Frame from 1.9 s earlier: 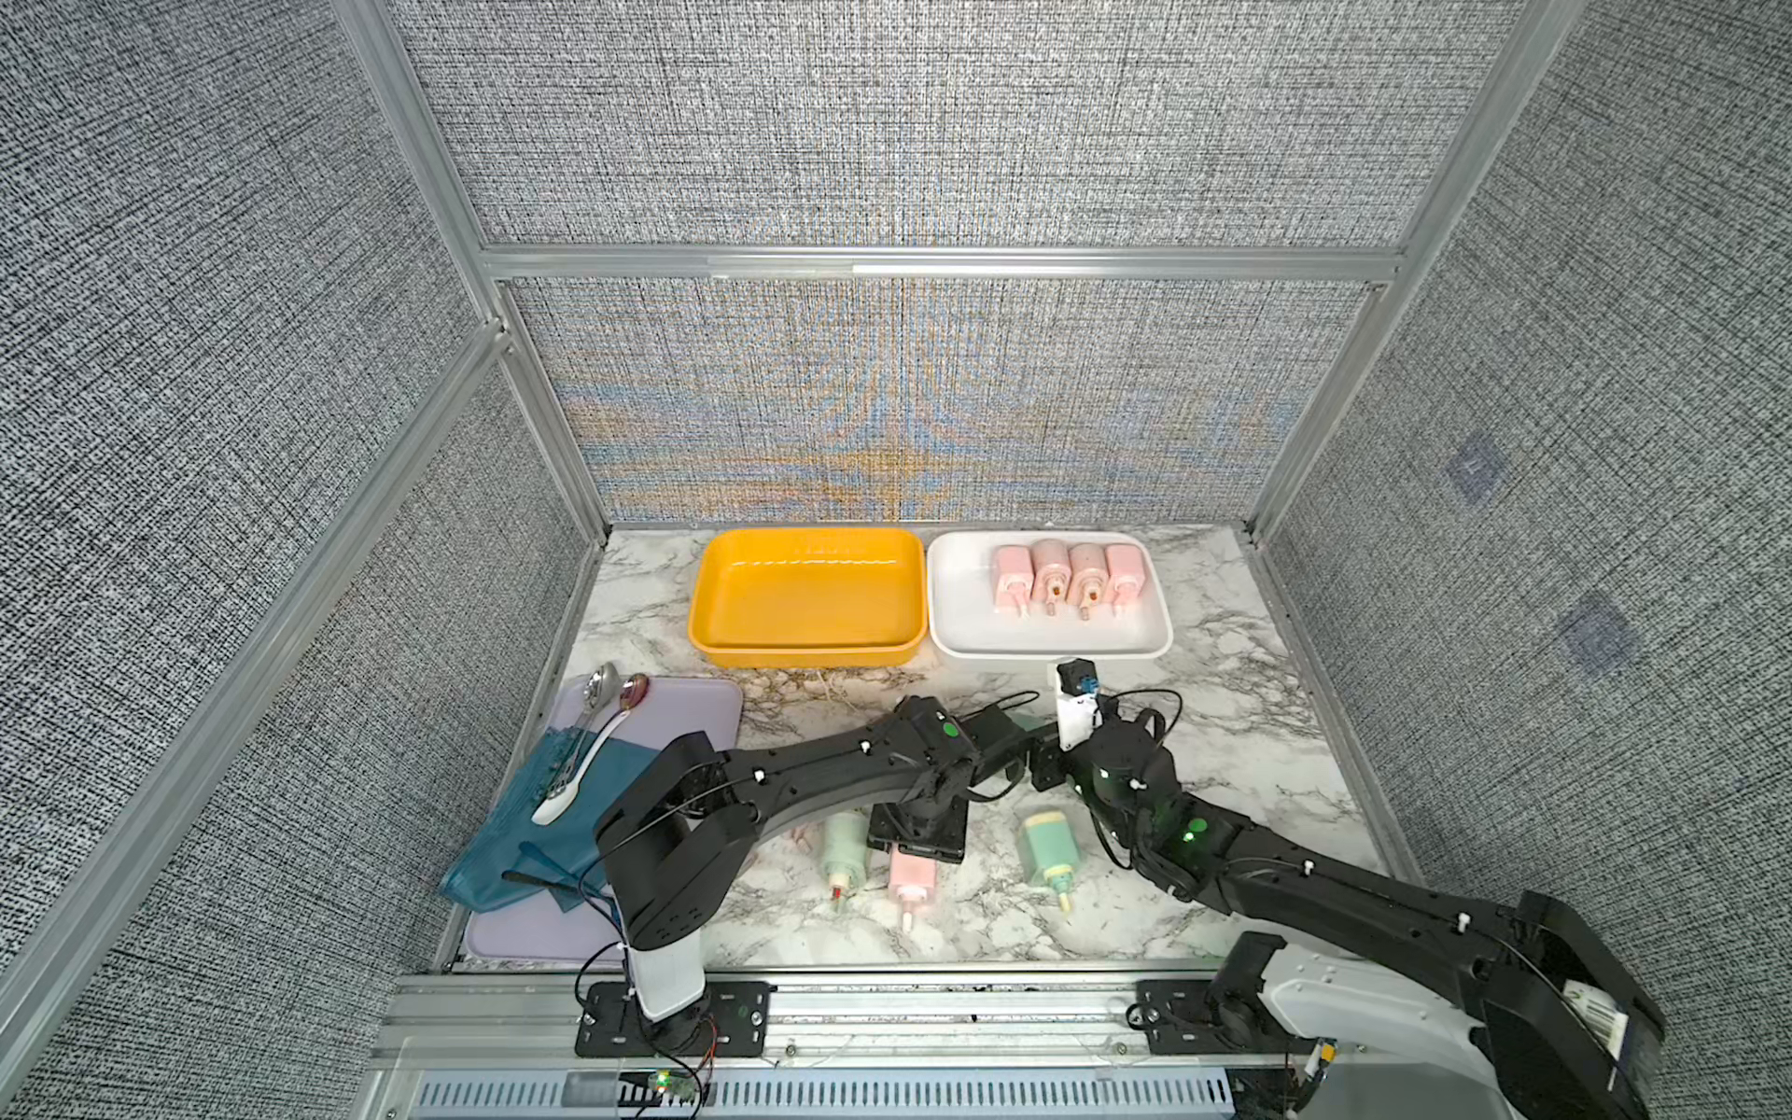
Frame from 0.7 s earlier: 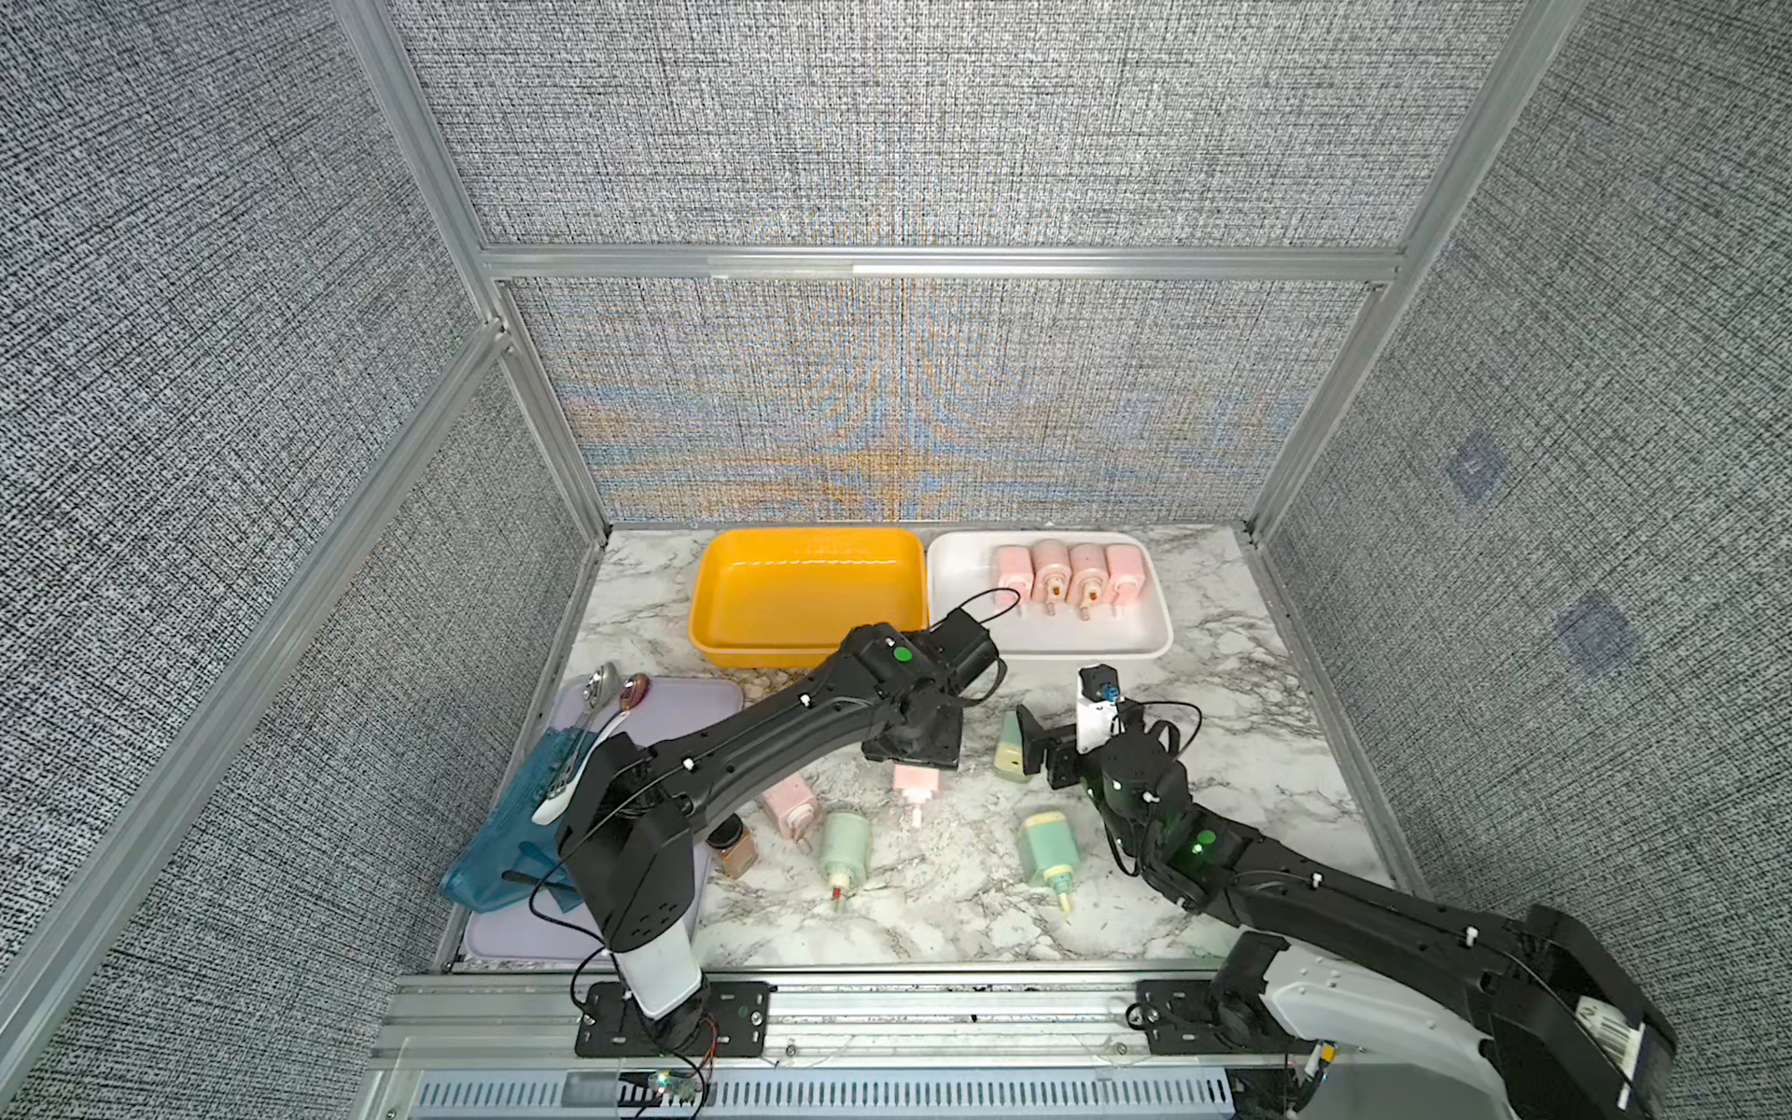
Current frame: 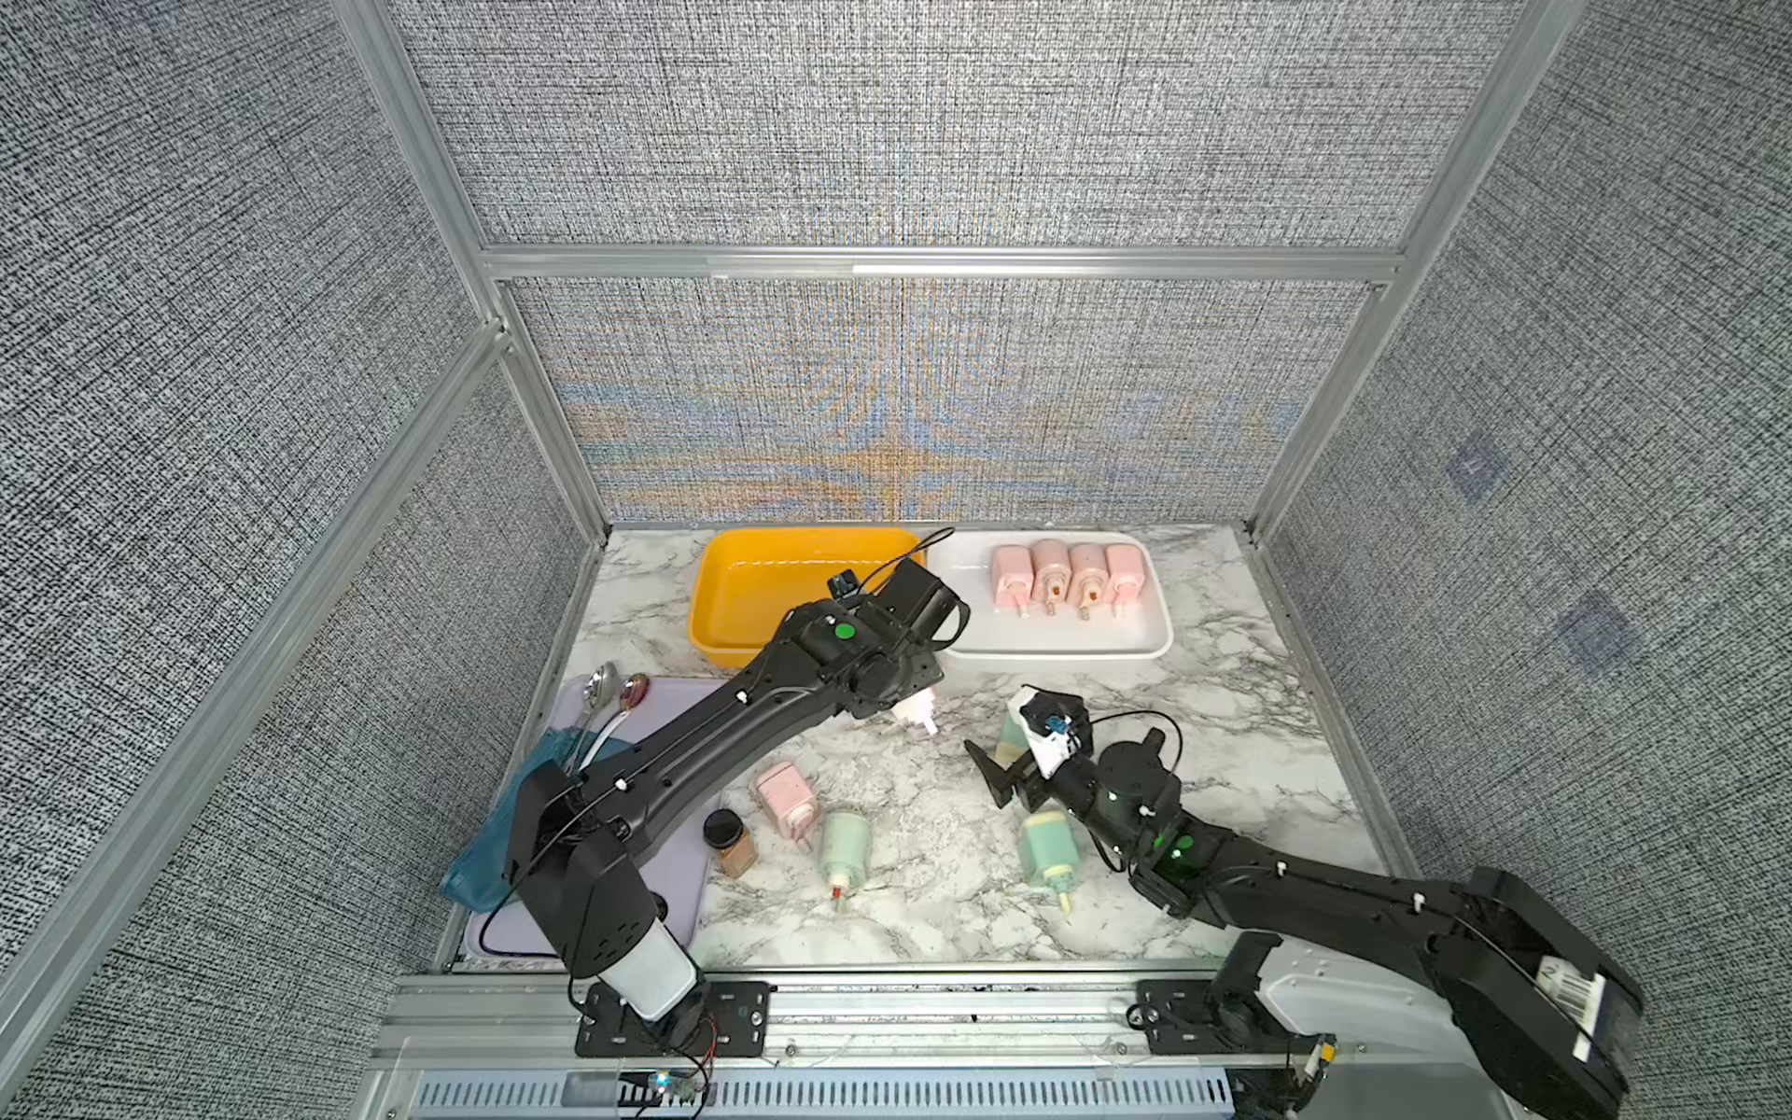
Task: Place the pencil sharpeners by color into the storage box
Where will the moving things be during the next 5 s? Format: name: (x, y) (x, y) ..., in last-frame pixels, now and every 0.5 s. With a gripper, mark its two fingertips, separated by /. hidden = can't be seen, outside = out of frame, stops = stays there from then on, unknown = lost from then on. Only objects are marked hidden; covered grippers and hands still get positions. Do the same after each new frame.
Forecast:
pink pencil sharpener: (913, 703) (892, 689) (880, 680) (883, 678) (883, 680) (884, 680) (889, 669) (920, 622) (953, 571) (972, 543) (966, 533)
robot's left gripper: (879, 685)/(920, 663) (851, 674)/(877, 635) (847, 692)/(867, 651) (849, 693)/(868, 650) (852, 697)/(871, 655) (856, 696)/(874, 654) (832, 697)/(871, 632) (805, 661)/(866, 614) (797, 645)/(869, 621) (832, 627)/(902, 616) (872, 609)/(937, 602)
robot's right gripper: (966, 743)/(1024, 692) (908, 717)/(958, 652) (860, 714)/(894, 642) (861, 704)/(884, 651) (865, 699)/(879, 665) (869, 702)/(885, 660) (879, 692)/(898, 652) (902, 640)/(930, 609) (941, 580)/(976, 563) (960, 554)/(996, 544) (957, 537)/(992, 529)

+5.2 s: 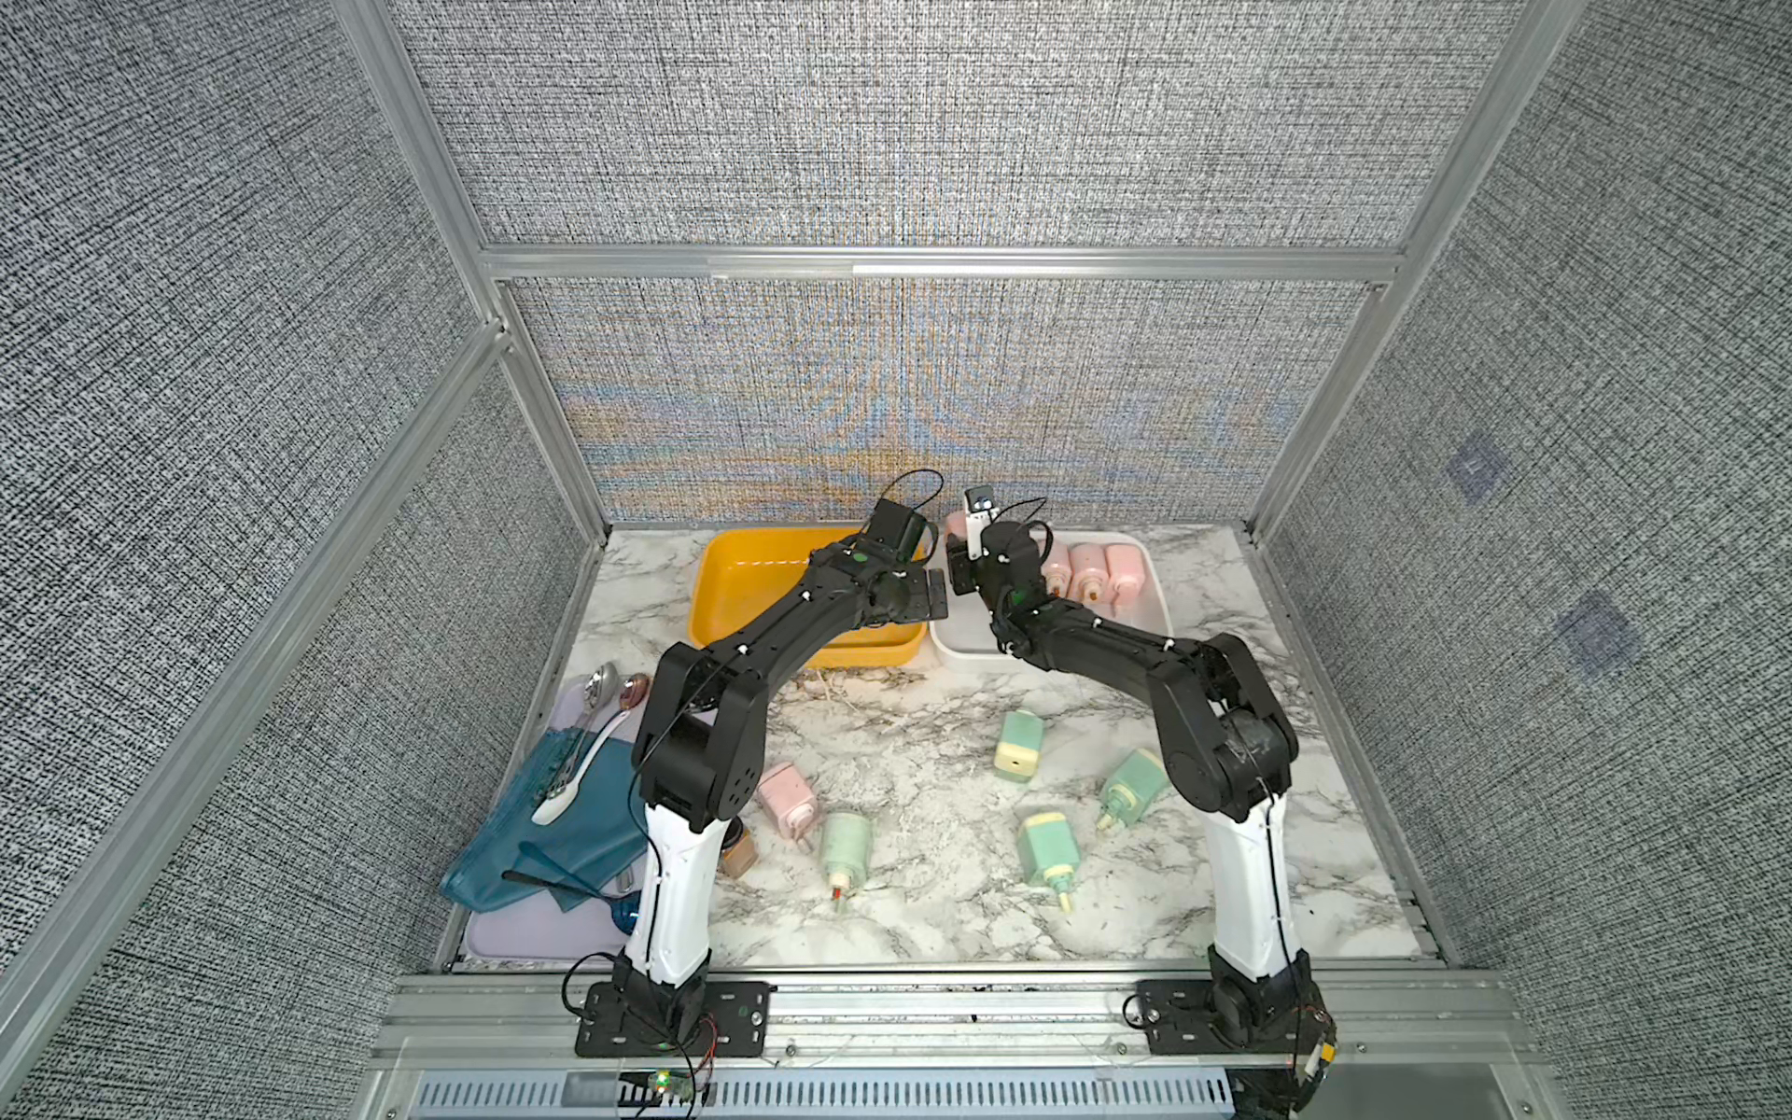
pink pencil sharpener: (963, 529) hidden hidden hidden hidden hidden hidden (969, 596) (969, 596) (969, 596) hidden
robot's left gripper: (873, 609)/(937, 601) (883, 615)/(943, 605) (882, 627)/(942, 617) (879, 635)/(938, 625) stops
robot's right gripper: (953, 536)/(987, 528) (956, 543)/(990, 538) (959, 555)/(992, 553) (960, 558)/(994, 556) (959, 559)/(992, 556) (958, 554)/(992, 551) (958, 550)/(997, 547) (958, 555)/(1000, 551) (962, 586)/(998, 586) stops

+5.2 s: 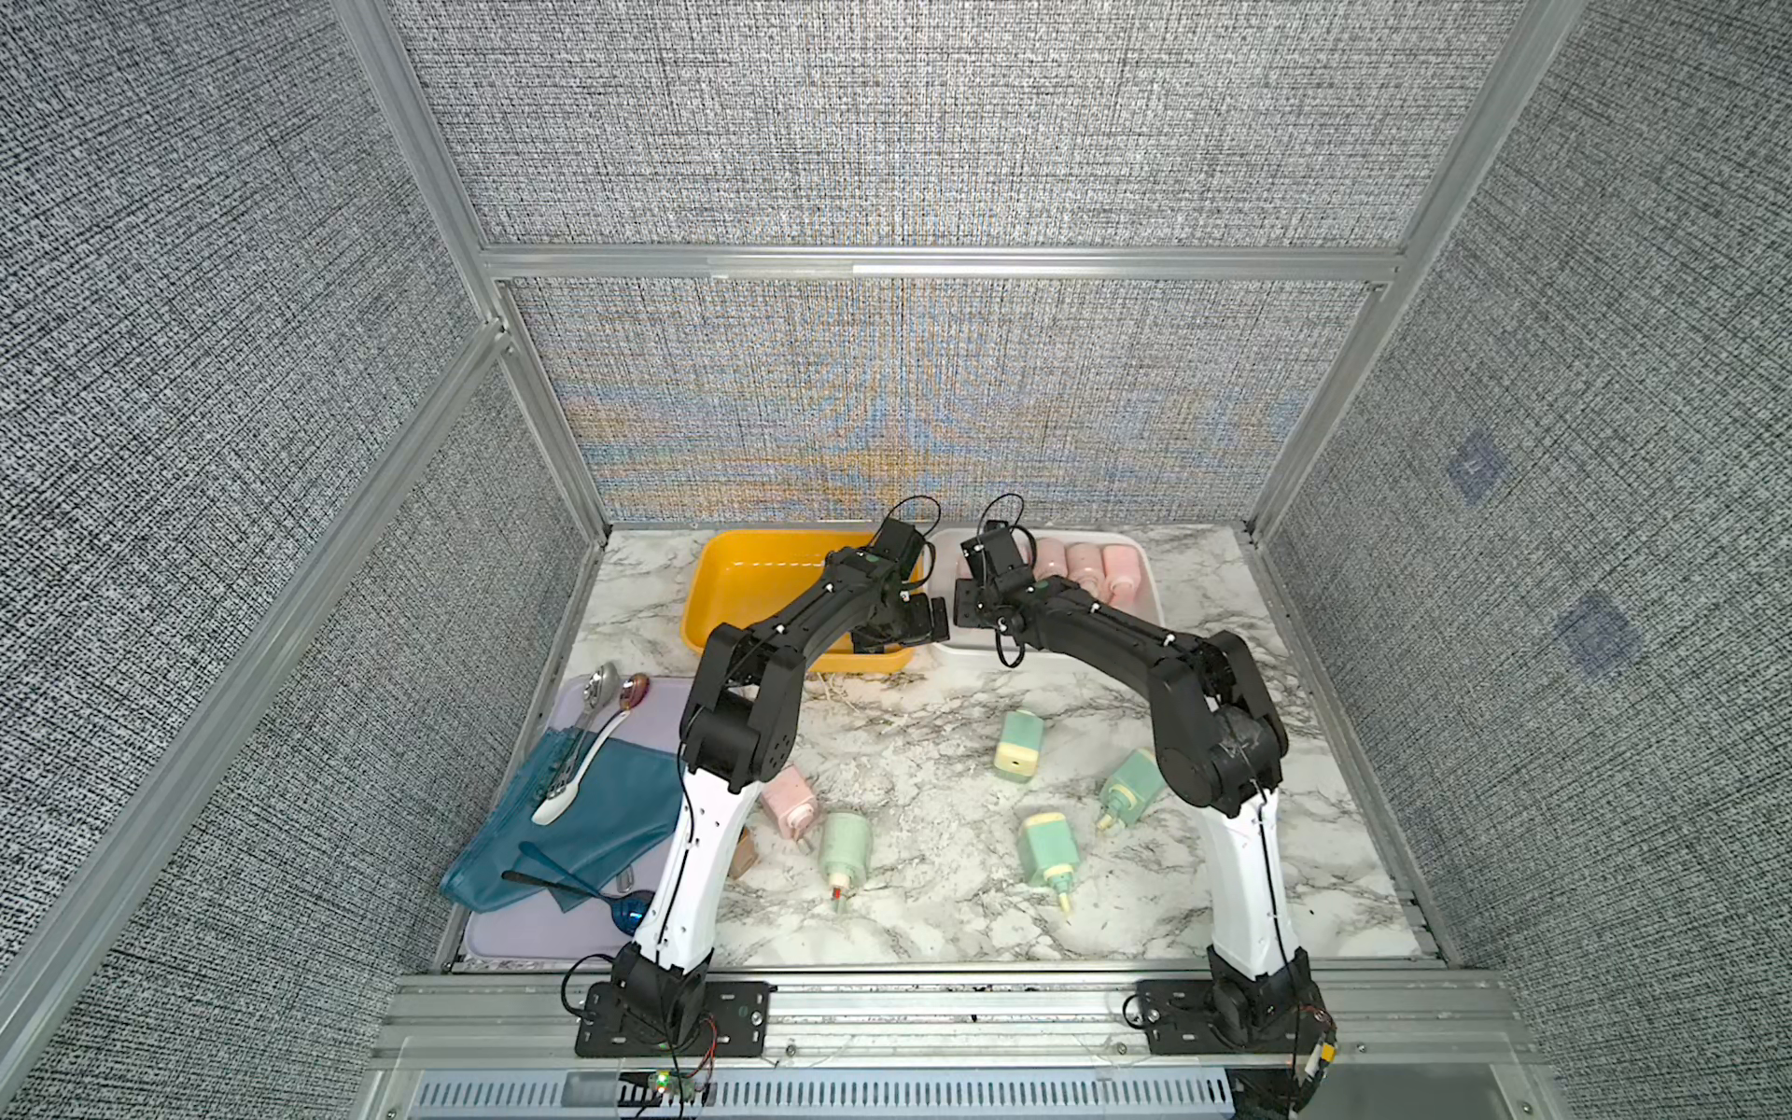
robot's left gripper: (885, 648)/(943, 637) (886, 650)/(944, 638) (892, 637)/(951, 625) (881, 633)/(940, 619) (881, 645)/(939, 632) (882, 650)/(940, 636) (885, 645)/(943, 632) (867, 630)/(929, 616) (800, 682)/(869, 659) (743, 767)/(814, 735) (744, 792)/(806, 761)
robot's right gripper: (962, 598)/(999, 599) (964, 592)/(988, 594) (958, 588)/(992, 590) (953, 560)/(1015, 559) (952, 559)/(1011, 551) (961, 562)/(1021, 553) (963, 552)/(1024, 546) (953, 543)/(1018, 538) (922, 598)/(989, 583) (941, 641)/(1007, 619) (943, 638)/(1011, 619)

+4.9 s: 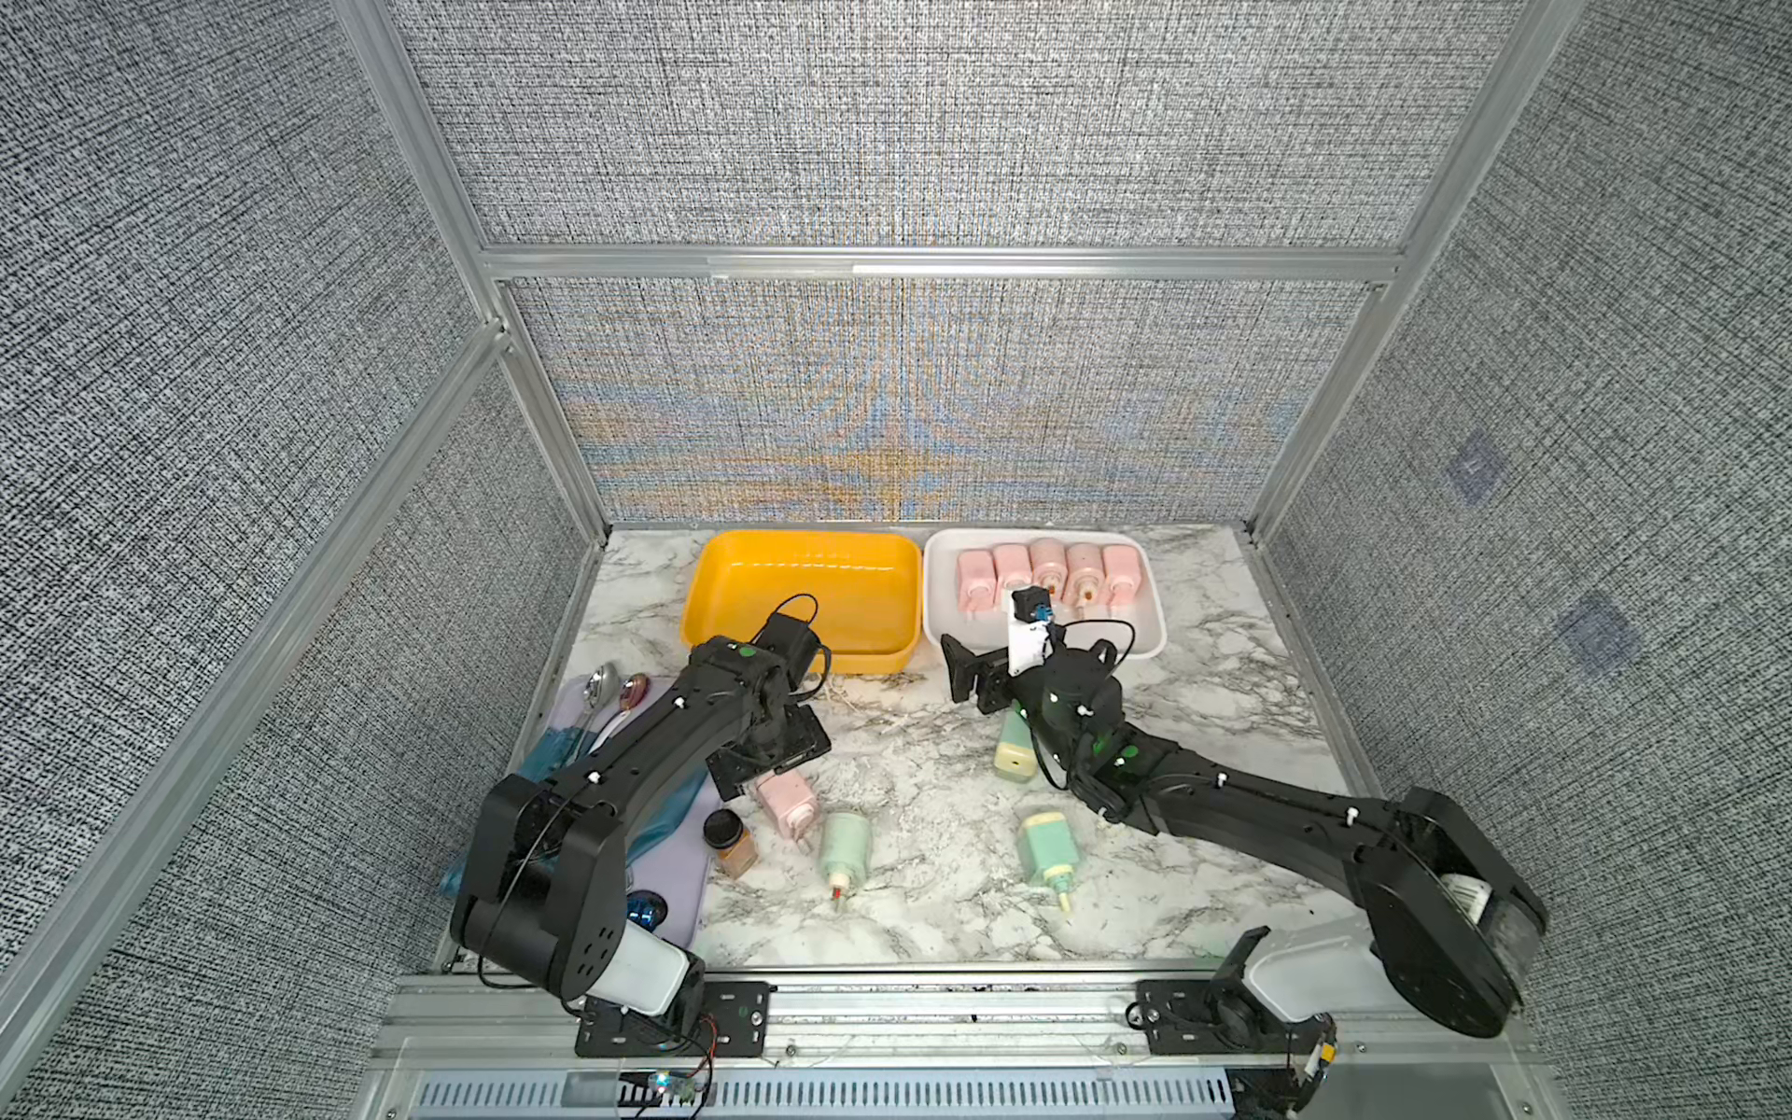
pink pencil sharpener: (787, 801) (787, 801) (790, 804) (790, 790) (783, 753) (778, 716) (796, 714) (799, 714) (801, 715) (803, 717) (865, 664)
robot's left gripper: (744, 790)/(808, 758) (751, 800)/(805, 772) (763, 803)/(807, 777) (765, 797)/(806, 775) (762, 746)/(803, 724) (745, 721)/(772, 680) (770, 727)/(787, 681) (779, 731)/(793, 684) (779, 732)/(792, 685) (779, 736)/(792, 689) (748, 720)/(786, 652)
robot's right gripper: (944, 638)/(1011, 619) (939, 638)/(1006, 619) (936, 642)/(1004, 622) (928, 634)/(996, 613) (898, 675)/(955, 631) (844, 730)/(879, 658) (810, 748)/(827, 673) (795, 740)/(807, 678) (793, 742)/(801, 686) (798, 738)/(804, 697) (864, 693)/(871, 651)

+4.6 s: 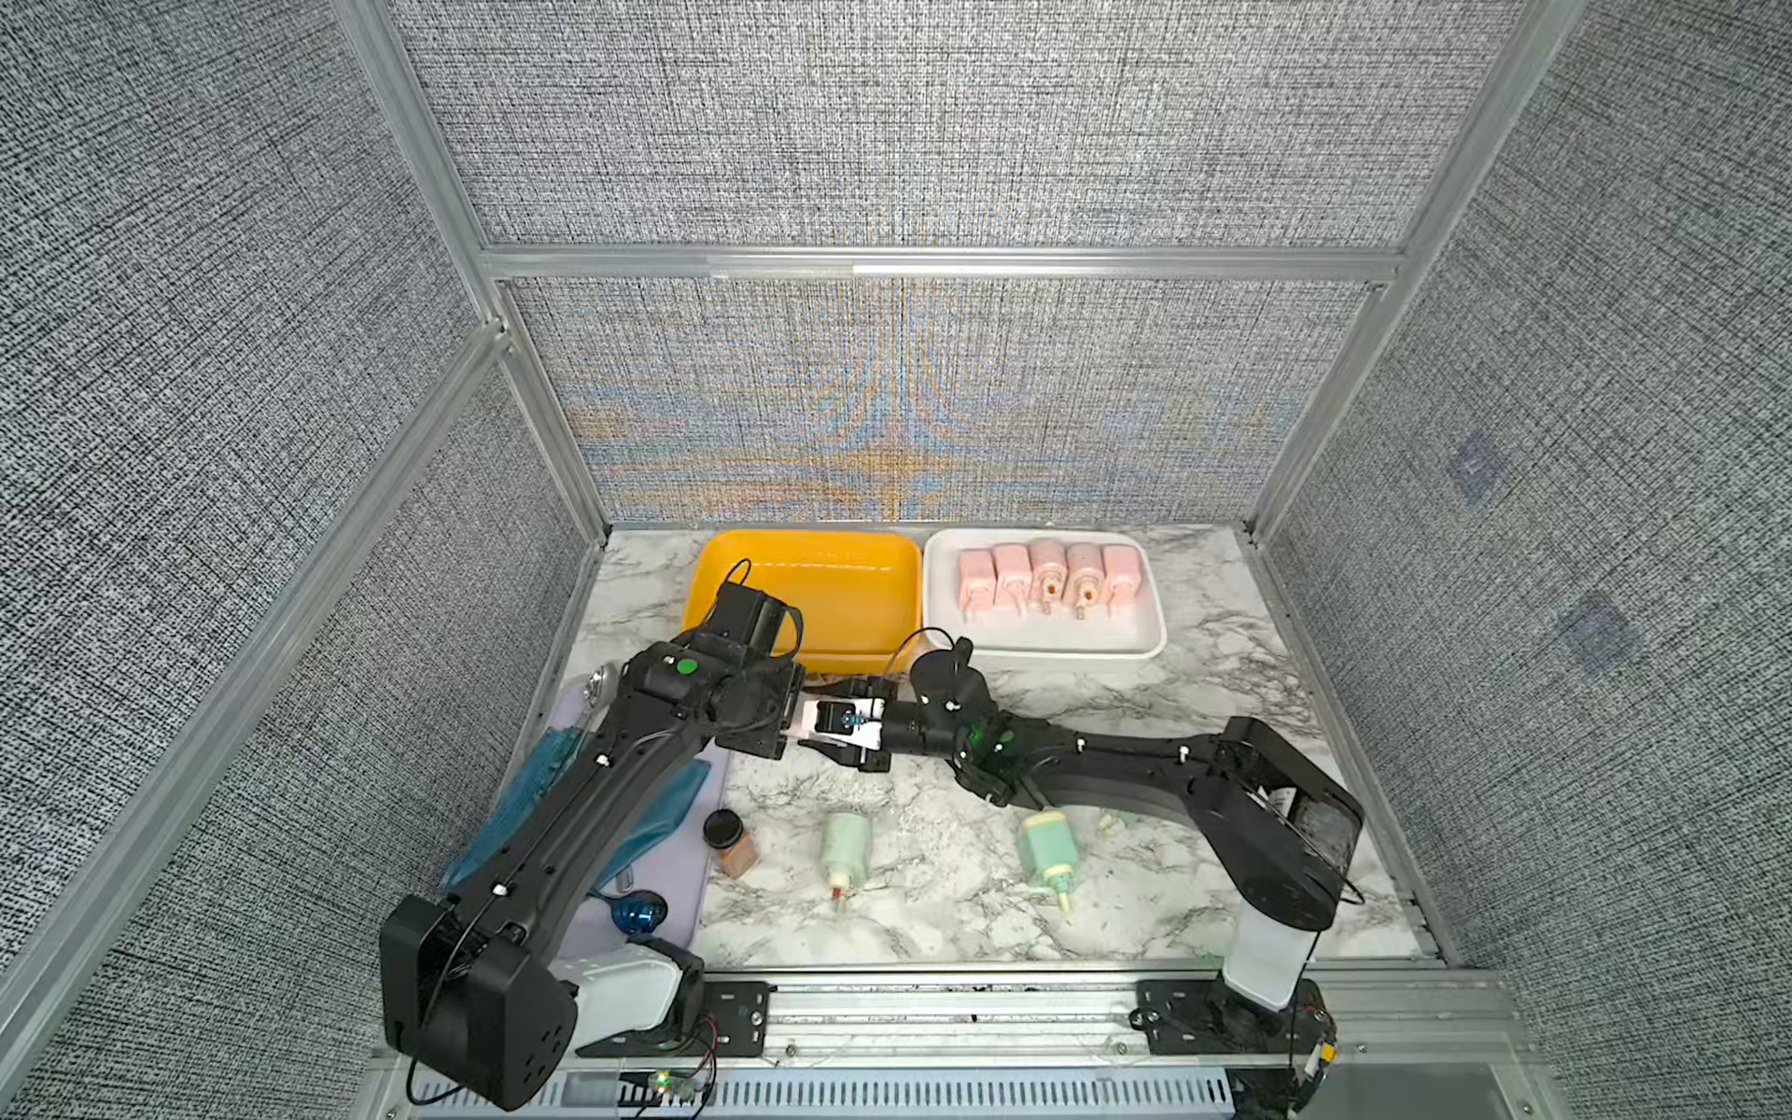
pink pencil sharpener: (804, 717) (874, 656) (971, 585) (1016, 574) (1017, 608) (1003, 618) stops
robot's left gripper: (781, 735)/(794, 689) (742, 712)/(785, 646) (739, 651)/(806, 613) (771, 634)/(840, 607) (794, 627)/(860, 602) (802, 626)/(866, 600) (801, 633)/(866, 608) (810, 637)/(873, 612) (835, 619)/(894, 593) (834, 627)/(890, 600) (853, 633)/(906, 604)
robot's right gripper: (801, 738)/(807, 694) (879, 682)/(886, 640) (977, 604)/(986, 569) (1024, 595)/(1029, 561) (1022, 628)/(1023, 595) (1014, 637)/(1012, 605) (1016, 643)/(1013, 605) (1023, 634)/(1020, 593) (1027, 628)/(1032, 564) (1013, 592)/(1057, 543) (1051, 570)/(1116, 549)

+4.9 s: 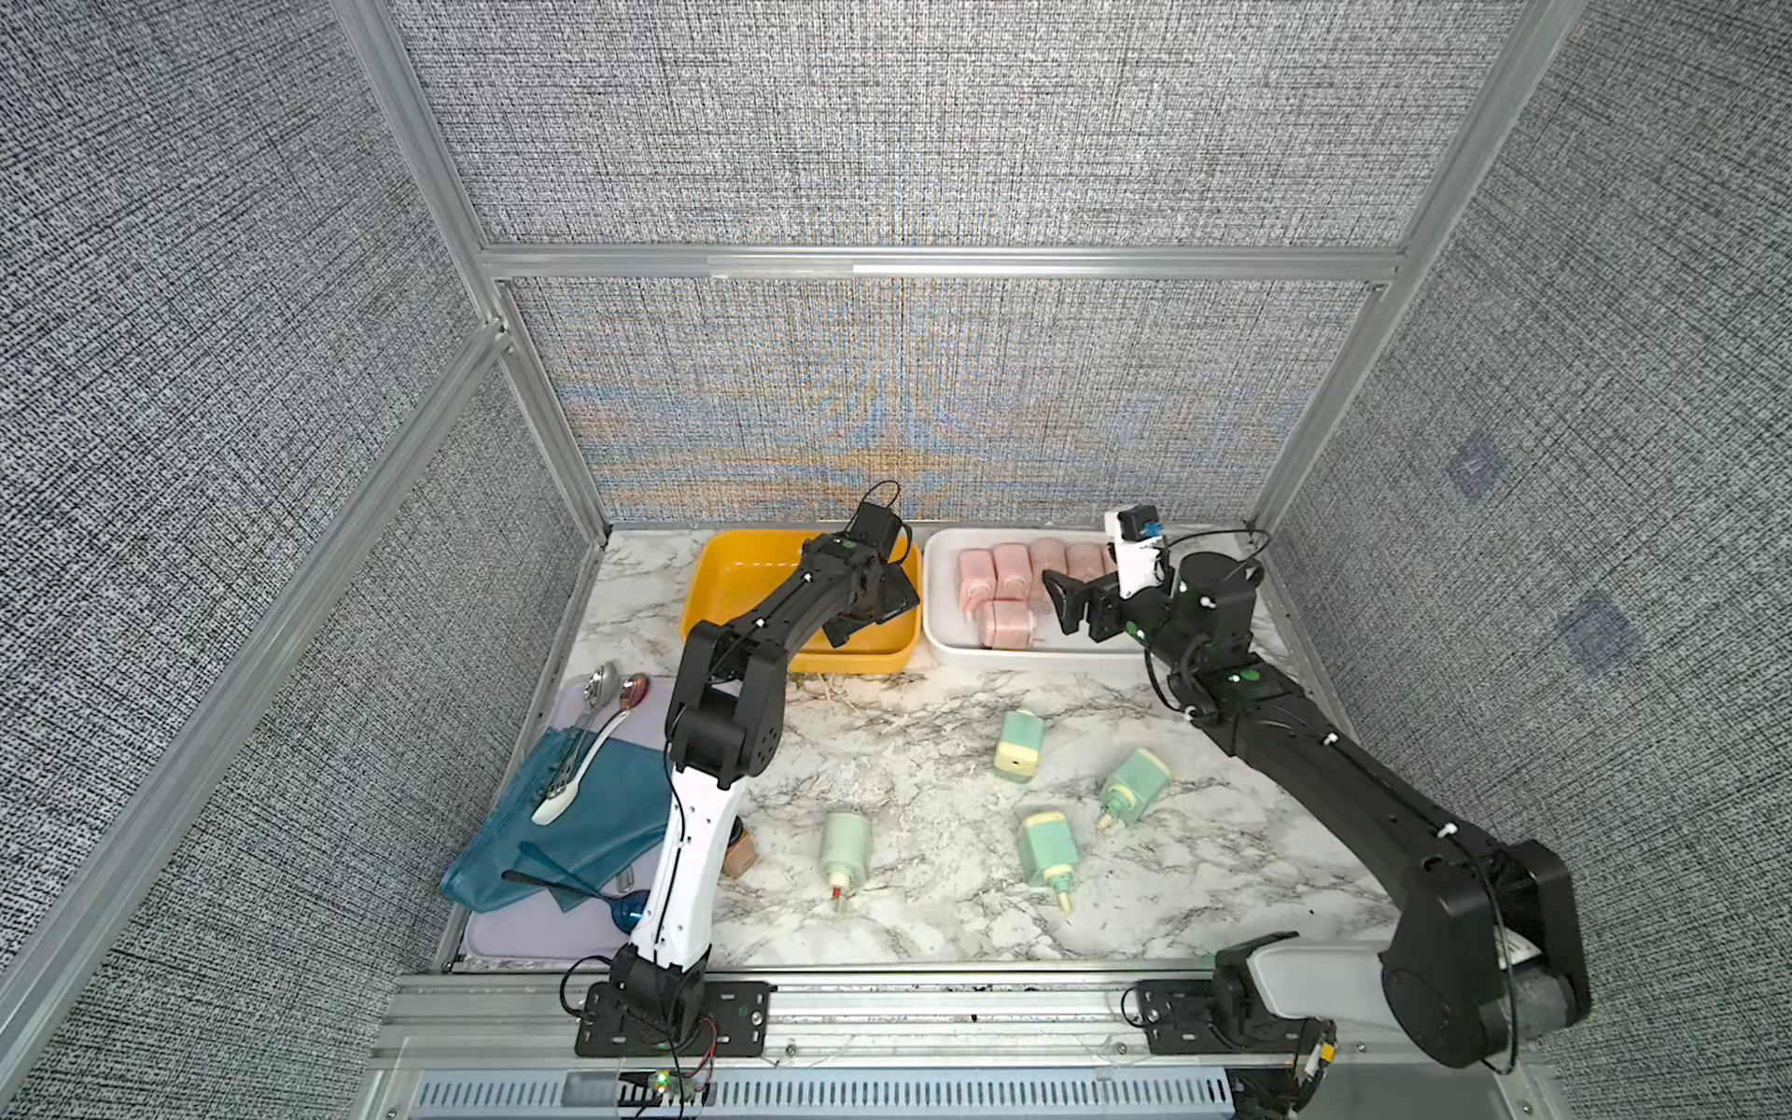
robot's left gripper: (848, 632)/(902, 604) (874, 634)/(927, 605) (876, 626)/(930, 601) (864, 612)/(925, 593) (862, 625)/(930, 617) (817, 695)/(893, 696) (806, 804)/(885, 814) (807, 844)/(881, 857) (809, 834)/(880, 851) (814, 839)/(873, 855) (832, 838)/(877, 850)
robot's right gripper: (1044, 574)/(1108, 549) (1074, 575)/(1144, 559) (1106, 578)/(1175, 584) (1157, 608)/(1225, 630) (1157, 617)/(1221, 635) (1094, 647)/(1153, 650) (1031, 644)/(1089, 633) stops

